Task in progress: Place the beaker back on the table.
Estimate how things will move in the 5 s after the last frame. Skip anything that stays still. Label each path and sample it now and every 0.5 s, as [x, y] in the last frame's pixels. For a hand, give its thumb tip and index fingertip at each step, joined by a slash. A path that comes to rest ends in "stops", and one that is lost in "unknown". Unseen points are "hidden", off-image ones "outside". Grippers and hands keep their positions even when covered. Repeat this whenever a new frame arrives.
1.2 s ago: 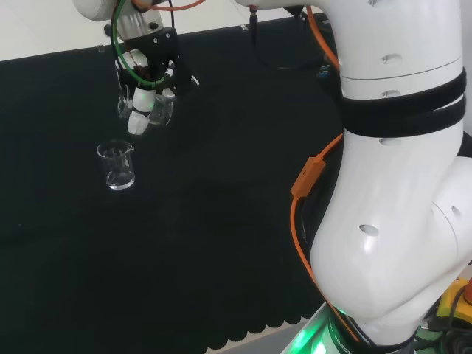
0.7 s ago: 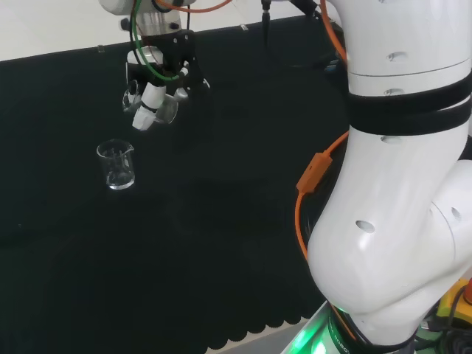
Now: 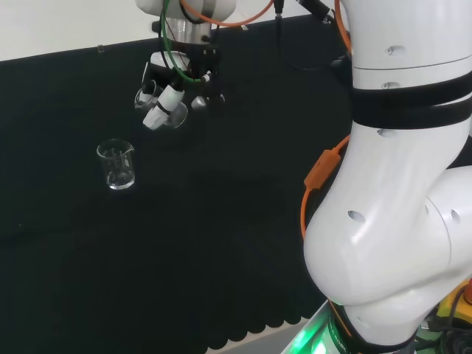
clear glass beaker: [161, 105] [163, 114] [162, 130] [164, 132] [166, 134] [168, 134] [169, 135] [168, 136] [163, 136] stops
white and black robot hand: [149, 125]/[143, 99] [150, 131]/[145, 106] [150, 145]/[145, 120] [152, 145]/[148, 122] [154, 145]/[151, 123] [156, 146]/[153, 123] [157, 147]/[154, 124] [156, 148]/[152, 123] [154, 149]/[147, 112] [155, 145]/[147, 105] [161, 137]/[152, 94]

